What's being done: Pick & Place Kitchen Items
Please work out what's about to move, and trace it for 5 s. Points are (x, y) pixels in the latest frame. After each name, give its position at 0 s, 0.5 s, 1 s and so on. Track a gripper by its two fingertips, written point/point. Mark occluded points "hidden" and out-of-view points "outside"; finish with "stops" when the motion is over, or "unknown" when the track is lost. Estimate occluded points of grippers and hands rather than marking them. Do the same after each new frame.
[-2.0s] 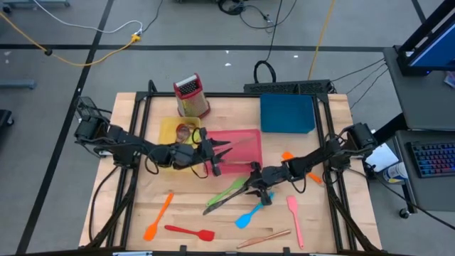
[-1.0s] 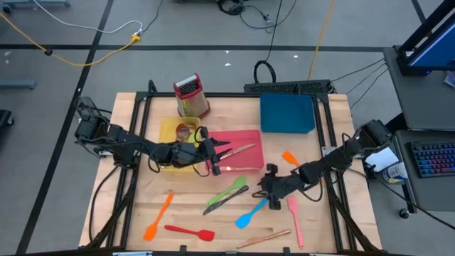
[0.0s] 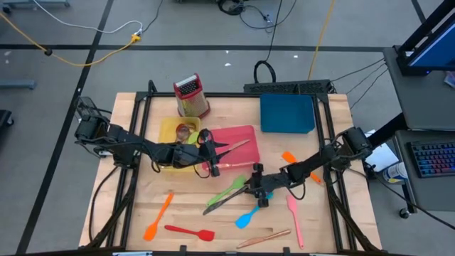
dark metal knife: (225, 201) (225, 205) (230, 205) (234, 205) (234, 205) (234, 205) (234, 205) (232, 203) (231, 202) (229, 198) (228, 196)
robot's left gripper: (229, 144)/(231, 150) (229, 144)/(231, 150) (229, 144)/(231, 150) (229, 144)/(231, 150) (230, 168)/(229, 174) (225, 173)/(225, 178) (223, 177)/(223, 182) (218, 189)/(217, 195) (219, 191)/(218, 201) (222, 195)/(221, 205) (223, 197)/(222, 204)
robot's right gripper: (247, 194)/(246, 186) (250, 200)/(250, 197) (255, 206)/(254, 201) (264, 199)/(264, 192) (255, 197)/(254, 190) (244, 203)/(242, 196) (243, 205)/(241, 198) (243, 199)/(243, 198) (239, 197)/(239, 196) (237, 195)/(237, 193) (236, 193)/(236, 191)

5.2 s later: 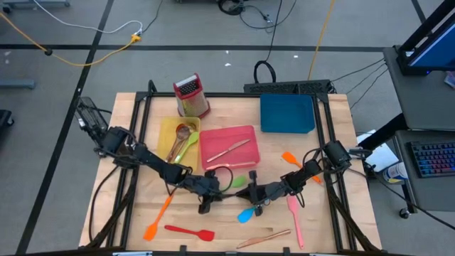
dark metal knife: (228, 196) (232, 198) (233, 197) (232, 196) (232, 196) (237, 191) (241, 189) (241, 190) (241, 191) stops
robot's right gripper: (236, 193)/(236, 191) (236, 192)/(236, 192) (237, 197)/(236, 191) (243, 194)/(242, 188) (248, 191)/(247, 186) (254, 185)/(254, 185) (251, 190)/(250, 186) (242, 195)/(240, 189) (242, 193)/(240, 188) (246, 189)/(245, 188) (241, 191)/(241, 190)

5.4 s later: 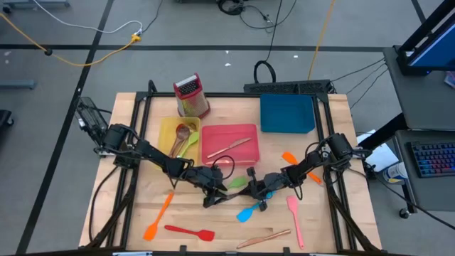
dark metal knife: (238, 194) (238, 195) (237, 195) (236, 196) (234, 198) (235, 197) (237, 197) (237, 198) (236, 194) (232, 173) (231, 150)
robot's left gripper: (227, 191)/(227, 197) (227, 191)/(227, 197) (227, 191)/(227, 196) (228, 190)/(227, 196) (232, 192)/(231, 198) (226, 197)/(225, 206) (221, 207)/(221, 212) (223, 204)/(223, 205) (221, 198)/(221, 198) (218, 176)/(218, 176) (217, 151)/(217, 151)

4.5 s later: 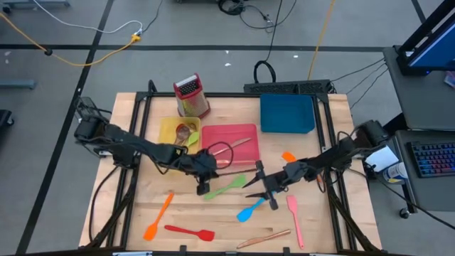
dark metal knife: (232, 173) (231, 150) (227, 146) stops
robot's left gripper: (218, 176)/(218, 176) (217, 151)/(217, 151) (216, 148)/(216, 149) (218, 143)/(218, 146) (220, 140)/(221, 142) (229, 144)/(230, 145) (231, 180)/(230, 184) (235, 209)/(233, 217) (248, 222)/(246, 230) stops
robot's right gripper: (245, 196)/(242, 187) (245, 196)/(243, 188) (245, 196)/(243, 188) (245, 196)/(243, 188) (250, 205)/(246, 197) (253, 227)/(249, 218) (266, 241)/(262, 232) (273, 243)/(270, 234) (272, 241)/(269, 232) (272, 240)/(269, 232) (270, 231)/(270, 230)

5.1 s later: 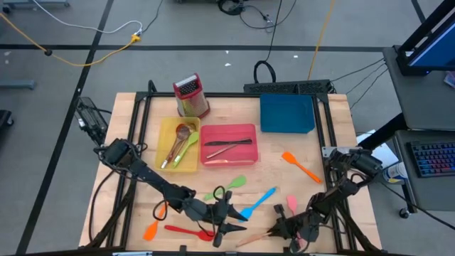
copper knife: (262, 236) (258, 229) (256, 225) (256, 223) (256, 222) (256, 222) (257, 222) (256, 223) (257, 225) (256, 214) (255, 201)
robot's left gripper: (248, 222)/(247, 230) (243, 215)/(243, 223) (238, 225)/(238, 233) (238, 224)/(238, 230) (237, 219)/(238, 227) (238, 223)/(238, 231) (239, 224)/(239, 229) (240, 224)/(240, 228) (241, 225)/(241, 226) (242, 223)/(242, 224) (244, 220)/(244, 220)
robot's right gripper: (269, 231)/(269, 229) (263, 224)/(262, 222) (262, 222)/(262, 220) (261, 220)/(261, 218) (261, 220)/(261, 218) (262, 220)/(261, 218) (261, 219)/(261, 217) (260, 219)/(260, 217) (259, 215)/(259, 214) (257, 220)/(257, 217) (265, 227)/(264, 224)

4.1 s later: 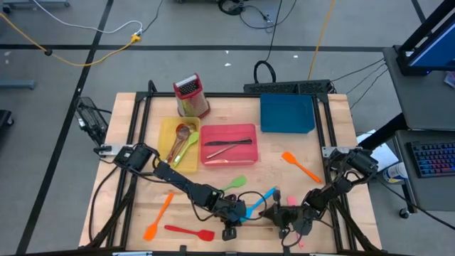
copper knife: (257, 225) (256, 212) (255, 198) (254, 181) (241, 150) (234, 147) (233, 148) stops
robot's left gripper: (241, 225)/(241, 225) (242, 223)/(242, 223) (245, 219)/(245, 219) (235, 184)/(235, 184) (225, 153)/(225, 153) (216, 150)/(216, 150) (221, 151)/(221, 152) (217, 149)/(218, 151) (222, 149)/(223, 151) (230, 159)/(231, 161) (228, 179)/(228, 181)
robot's right gripper: (259, 215)/(259, 215) (258, 221)/(258, 218) (267, 230)/(267, 226) (270, 232)/(269, 229) (270, 232)/(269, 228) (270, 232)/(269, 228) (270, 231)/(269, 228) (268, 228)/(267, 225) (264, 220)/(262, 211) (260, 215)/(258, 206) (264, 201)/(263, 193)

